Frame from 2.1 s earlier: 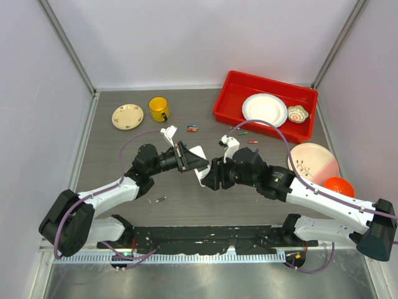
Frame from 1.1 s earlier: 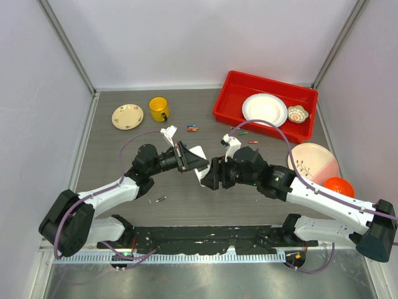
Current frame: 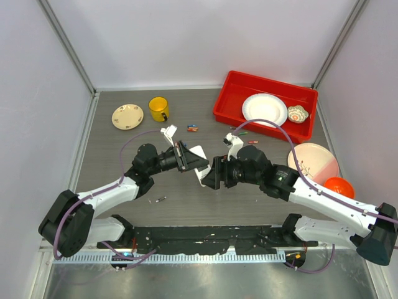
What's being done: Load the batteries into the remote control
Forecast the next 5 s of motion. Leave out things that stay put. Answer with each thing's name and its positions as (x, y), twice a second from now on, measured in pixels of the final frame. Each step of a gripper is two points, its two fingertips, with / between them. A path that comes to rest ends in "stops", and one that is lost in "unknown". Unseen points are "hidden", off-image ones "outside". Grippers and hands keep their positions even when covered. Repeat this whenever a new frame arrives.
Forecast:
robot's right gripper: (203, 180)/(216, 176) (203, 181)/(216, 177) (203, 181)/(217, 176) (202, 181)/(218, 176) (202, 181)/(218, 176) (203, 180)/(219, 176) (202, 180)/(219, 176) (204, 180)/(219, 176) (205, 178)/(215, 175) (210, 175)/(212, 174) (208, 174)/(221, 171)

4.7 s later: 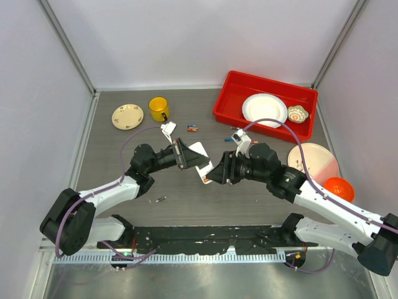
white remote control: (201, 163) (198, 170) (195, 178) (192, 180) (189, 181) (188, 182) (186, 182) (183, 187) (183, 193) stops
orange battery: (208, 179) (205, 185) (202, 192) (199, 194) (197, 195) (196, 196) (195, 195) (193, 200) (192, 207) stops
robot's left gripper: (209, 159)/(209, 159) (208, 162)/(209, 162) (201, 173)/(201, 173) (196, 175)/(196, 175) (193, 176)/(194, 176) (193, 177)/(194, 176) (190, 176)/(191, 176) (189, 181)/(190, 182) (189, 187)/(190, 188) stops
robot's right gripper: (207, 175)/(216, 173) (216, 162)/(230, 161) (249, 153)/(263, 157) (254, 151)/(262, 153) (255, 152)/(261, 154) (255, 153)/(255, 153) (222, 169)/(222, 169) (218, 174)/(218, 174) (214, 169)/(215, 169) (212, 170)/(214, 168) (214, 171)/(217, 168)

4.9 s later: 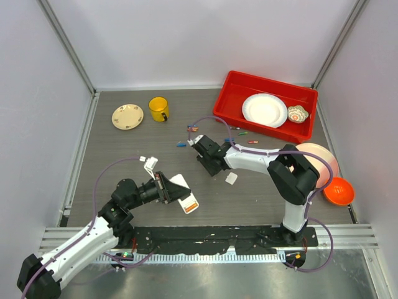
white remote control: (183, 194) (191, 190) (199, 186) (203, 186) (204, 191) (205, 195) (205, 199) (205, 201) stops
orange battery: (191, 207) (197, 205) (202, 202) (205, 202) hidden hidden hidden hidden hidden hidden hidden
robot's left gripper: (189, 189)/(190, 189) (190, 187)/(191, 187) (210, 175)/(211, 175) (211, 184)/(211, 184) (212, 190)/(212, 190) (212, 197)/(213, 197) (212, 201)/(213, 201) stops
robot's right gripper: (213, 171)/(217, 167) (224, 170)/(224, 170) (222, 183)/(222, 182) (225, 200)/(225, 199) (215, 209)/(215, 208) (213, 214)/(213, 213) (212, 216)/(212, 215) (211, 217)/(211, 216) (210, 217)/(210, 216) (210, 217)/(209, 215) (208, 219)/(208, 212)

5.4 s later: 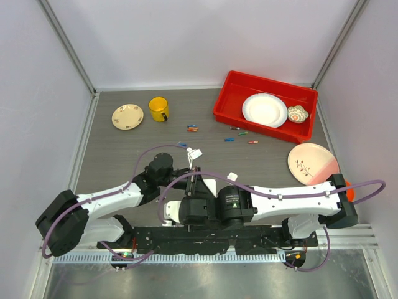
white remote control: (208, 200) (211, 195) (208, 183) (202, 171) (199, 170) (197, 169) stops
orange battery: hidden (216, 209) (215, 198) (213, 183) (211, 180) (209, 179) stops
blue-purple battery: hidden (215, 206) (214, 195) (211, 180) (209, 178) (207, 177) stops
robot's left gripper: (216, 200)/(216, 200) (217, 199)/(218, 199) (214, 179)/(215, 179) (205, 163)/(205, 163) (201, 163)/(202, 163) (199, 161)/(199, 161) stops
robot's right gripper: (205, 220)/(205, 208) (208, 206)/(210, 192) (231, 166)/(251, 162) (227, 160)/(241, 165) (209, 164)/(218, 170) (210, 170)/(216, 175) (212, 168)/(217, 173) (212, 167)/(217, 172) (211, 167)/(215, 172) (209, 168)/(212, 171) (208, 168)/(211, 171)

